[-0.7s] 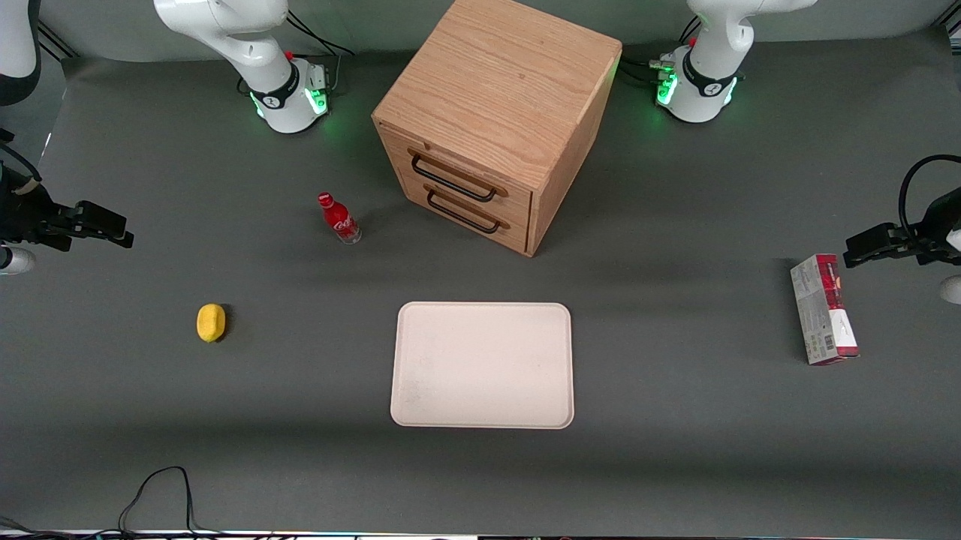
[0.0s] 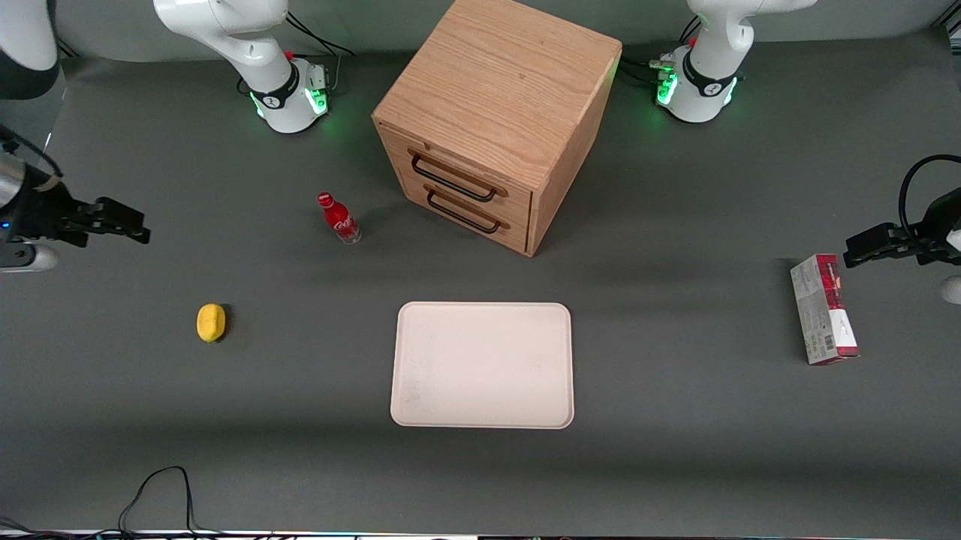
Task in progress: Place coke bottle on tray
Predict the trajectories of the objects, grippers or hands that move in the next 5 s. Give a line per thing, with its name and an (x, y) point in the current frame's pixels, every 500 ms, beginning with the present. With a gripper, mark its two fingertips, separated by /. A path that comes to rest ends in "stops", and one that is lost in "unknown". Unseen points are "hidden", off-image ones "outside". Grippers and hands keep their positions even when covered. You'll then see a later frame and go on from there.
red coke bottle: (339, 218) (339, 218) (339, 218) (339, 218) (339, 218) (339, 218) (339, 218) (339, 218) (339, 218) (339, 218) (322, 208)
gripper: (92, 241)/(149, 238) (176, 192)/(231, 188) (244, 158)/(294, 150) (271, 179)/(317, 173) (289, 197)/(332, 194) (299, 205)/(340, 204) (313, 198)/(353, 197) (313, 202)/(353, 201) (315, 205)/(345, 205) (324, 207)/(338, 206) (304, 195)/(320, 195)

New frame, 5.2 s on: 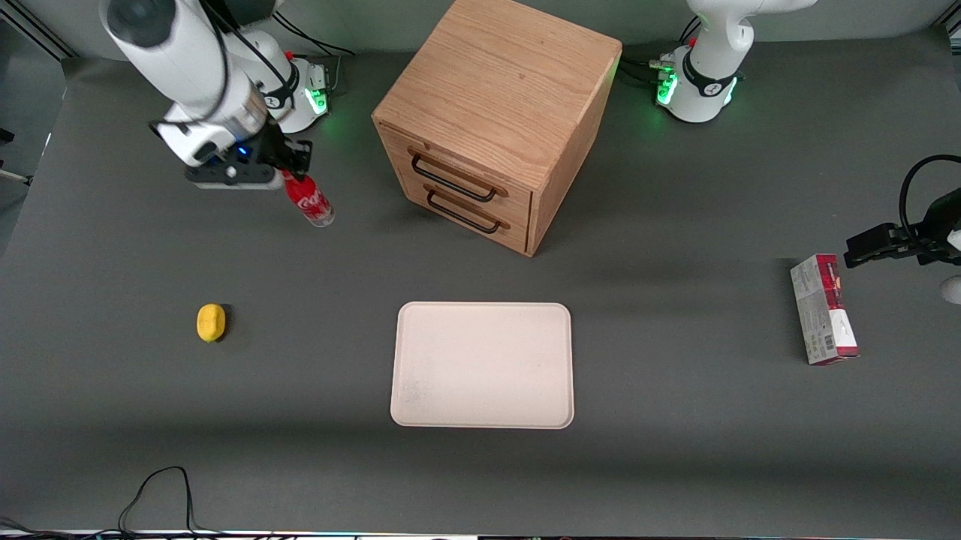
red coke bottle: (306, 197) (294, 194) (345, 272) (374, 319) (393, 351) (404, 362) stops
gripper: (285, 177)/(302, 177) (266, 169)/(285, 169) (316, 248)/(336, 248) (363, 298)/(383, 298) (373, 341)/(390, 341) (387, 347)/(403, 346) (392, 356)/(408, 356) (384, 356)/(416, 356) (347, 326)/(400, 325) (253, 259)/(315, 259) (117, 255)/(174, 254)

